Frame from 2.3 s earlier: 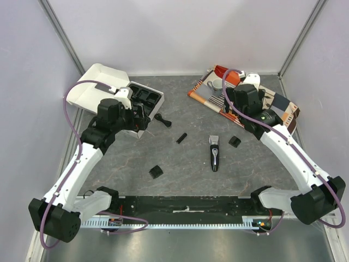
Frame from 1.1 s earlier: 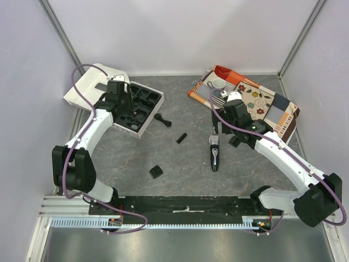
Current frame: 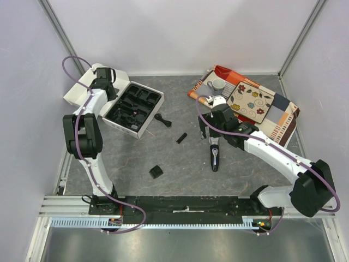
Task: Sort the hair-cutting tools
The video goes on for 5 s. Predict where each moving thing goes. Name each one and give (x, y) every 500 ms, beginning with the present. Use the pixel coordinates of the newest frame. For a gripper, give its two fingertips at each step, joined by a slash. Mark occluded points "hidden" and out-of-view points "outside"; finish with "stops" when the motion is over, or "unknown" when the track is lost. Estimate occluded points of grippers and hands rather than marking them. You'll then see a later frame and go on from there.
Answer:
white box with black tray: (116, 100) (116, 100) (120, 102) (134, 104) (140, 108) stops
bundled black cable: (163, 120) (163, 120) (165, 121) (176, 122) (185, 123) (188, 123) stops
small black cylinder: (182, 138) (182, 138) (182, 138) (182, 138) (186, 141) (195, 147) (204, 152) (206, 154) stops
robot's left gripper: (108, 99)/(110, 99) (108, 101)/(109, 100) (111, 102)/(111, 102) (128, 103)/(128, 103) (138, 111)/(138, 111) (131, 108)/(137, 108) (147, 126)/(157, 124) (149, 140)/(159, 133) (152, 139)/(160, 131) (152, 135)/(159, 128) (154, 134)/(158, 130)
robot's right gripper: (201, 131)/(219, 127) (197, 136)/(214, 131) (194, 137)/(212, 133) (195, 137)/(213, 133) (203, 141)/(222, 137) (206, 149)/(225, 146) (206, 151)/(224, 148) stops

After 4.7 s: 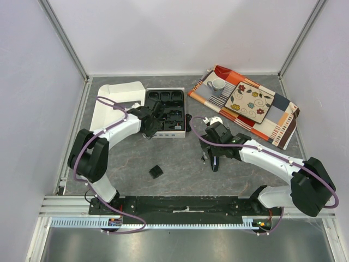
white box with black tray: (140, 110) (141, 109) (156, 117) (155, 121) stops
black and silver hair clipper: (214, 153) (214, 153) (214, 153) (214, 153) (214, 153) (218, 153) (213, 140) (196, 129) (183, 127) (177, 129) (177, 130)
bundled black cable: (188, 123) (189, 123) (202, 133) (205, 135) stops
robot's left gripper: (152, 136)/(159, 129) (153, 134)/(158, 130) (149, 142)/(153, 140) (138, 145)/(148, 141) (135, 144)/(147, 140) (136, 145)/(147, 141) (141, 143)/(152, 140) (142, 140)/(155, 139) stops
robot's right gripper: (205, 153)/(223, 148) (205, 154)/(222, 149) (205, 155)/(222, 150) (207, 156)/(225, 153) (209, 156)/(223, 154) (213, 155)/(221, 154) (213, 139)/(221, 137) (190, 130)/(197, 126) (176, 132)/(181, 127) stops

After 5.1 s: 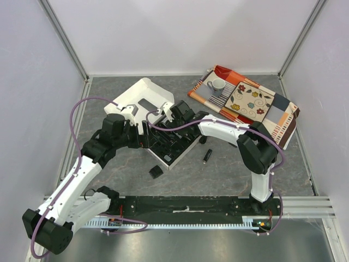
robot's left gripper: (141, 139)/(157, 140) (141, 139)/(157, 140) (142, 139)/(157, 140) (143, 138)/(158, 139) (141, 136)/(156, 137) (136, 138)/(152, 140) (134, 140)/(150, 142) (134, 142)/(150, 145) stops
robot's right gripper: (176, 133)/(181, 127) (173, 126)/(180, 118) (175, 123)/(175, 123) (176, 130)/(176, 130) (181, 120)/(188, 116) (203, 143)/(215, 140) (207, 151)/(220, 153) (205, 151)/(217, 155) (204, 154)/(213, 157) (207, 155)/(210, 156) (202, 139)/(206, 139)

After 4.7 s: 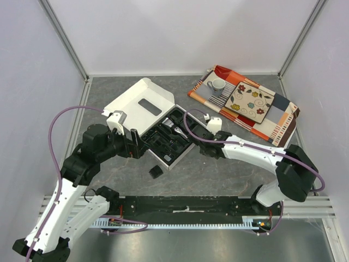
robot's left gripper: (134, 142)/(150, 146) (135, 142)/(150, 146) (137, 144)/(152, 148) (139, 144)/(154, 149) (140, 143)/(154, 148) (140, 143)/(154, 148) (141, 143)/(155, 148) (142, 143)/(156, 148) (142, 142)/(156, 147) (139, 138)/(153, 144) (137, 141)/(151, 147)
robot's right gripper: (206, 149)/(209, 150) (192, 131)/(197, 129) (168, 126)/(170, 123) (165, 127)/(167, 125) (162, 130)/(165, 126) (161, 130)/(165, 125) (162, 124)/(162, 124) (163, 126)/(163, 126) (164, 129)/(164, 129) (172, 116)/(177, 112) (208, 123)/(222, 122)

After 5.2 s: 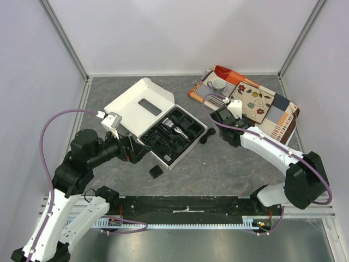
bundled black cable: (207, 136) (207, 136) (207, 136) (208, 136) (212, 134) (208, 130) (194, 123) hidden hidden hidden hidden
robot's left gripper: (137, 141)/(151, 147) (137, 141)/(151, 147) (138, 142)/(152, 148) (139, 143)/(153, 149) (139, 143)/(153, 149) (140, 143)/(154, 149) (137, 144)/(151, 149) (136, 146)/(150, 151) stops
robot's right gripper: (227, 131)/(240, 132) (221, 132)/(232, 136) (215, 130)/(225, 134) (212, 127)/(222, 132) (217, 130)/(217, 130) (221, 114)/(221, 114) (182, 120)/(182, 120) (163, 125)/(163, 125) (157, 130)/(157, 130) (157, 128)/(157, 128) (155, 129)/(162, 130)

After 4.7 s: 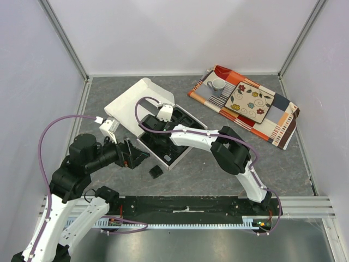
white box with black tray: (156, 122) (156, 122) (156, 122) (156, 122) (156, 122) (160, 120) (165, 118) (168, 117) stops
bundled black cable: hidden hidden (154, 139) (154, 139) (154, 139) (155, 135) (156, 132) (156, 127) (156, 123) stops
robot's left gripper: (136, 148)/(150, 153) (136, 148)/(150, 153) (139, 150)/(152, 152) (145, 159)/(145, 159) (142, 162)/(142, 162) (146, 156)/(146, 156) (145, 144)/(145, 144) (144, 134)/(144, 134) (140, 128)/(140, 128) (132, 134)/(142, 130) (146, 150)/(156, 151)
robot's right gripper: (156, 129)/(158, 129) (158, 126)/(165, 127) (180, 118)/(190, 119) (202, 137)/(209, 136) (221, 120)/(221, 120) (209, 115)/(209, 115) (205, 127)/(205, 127) (202, 132)/(202, 132) (198, 141)/(198, 141) (201, 134)/(208, 132) (202, 143)/(210, 140)

